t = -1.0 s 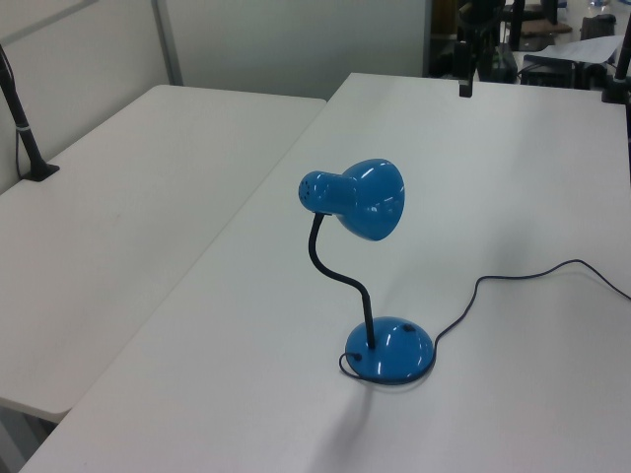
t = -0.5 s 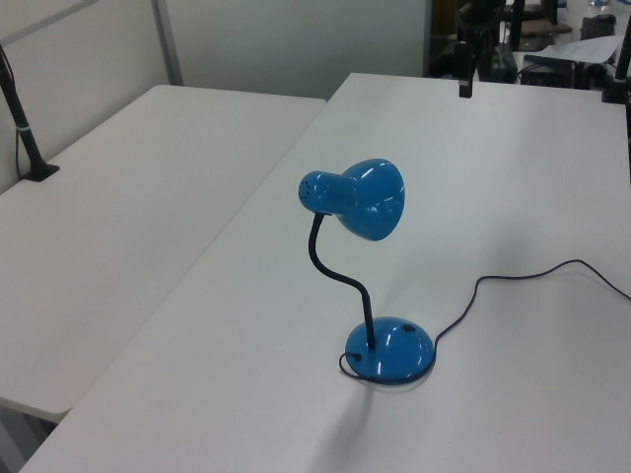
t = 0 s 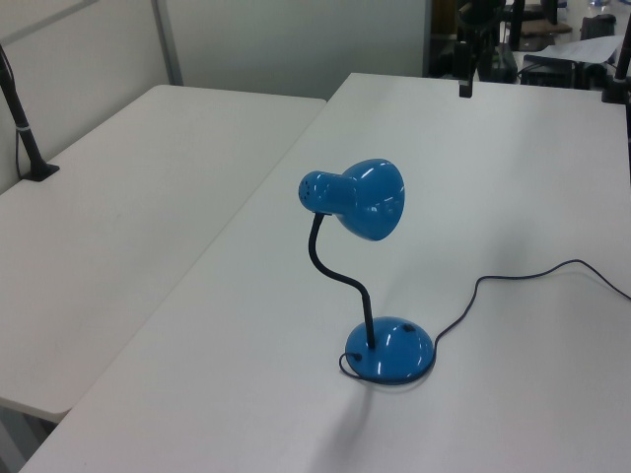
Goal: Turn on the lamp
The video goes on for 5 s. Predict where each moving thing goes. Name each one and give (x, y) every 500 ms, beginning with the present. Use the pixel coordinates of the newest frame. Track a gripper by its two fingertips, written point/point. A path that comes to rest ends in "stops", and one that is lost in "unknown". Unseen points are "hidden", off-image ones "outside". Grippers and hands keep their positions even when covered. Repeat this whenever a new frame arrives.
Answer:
gripper: (484, 76)/(465, 97) (480, 85)/(470, 98) (475, 93)/(475, 93) (475, 94)/(474, 94) (469, 106)/(469, 106) (447, 169)/(447, 169) (431, 239)/(431, 239) (431, 285)/(431, 286) (412, 316)/(412, 317) (407, 322)/(407, 322) (407, 326)/(407, 326)

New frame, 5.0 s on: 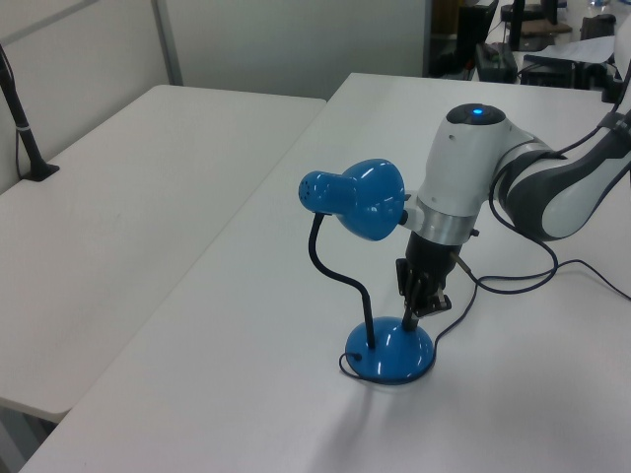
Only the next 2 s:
gripper: (407, 326)/(408, 326) (402, 329)/(402, 330) (404, 324)/(404, 324) (453, 237)/(453, 237) (455, 147)/(455, 147)

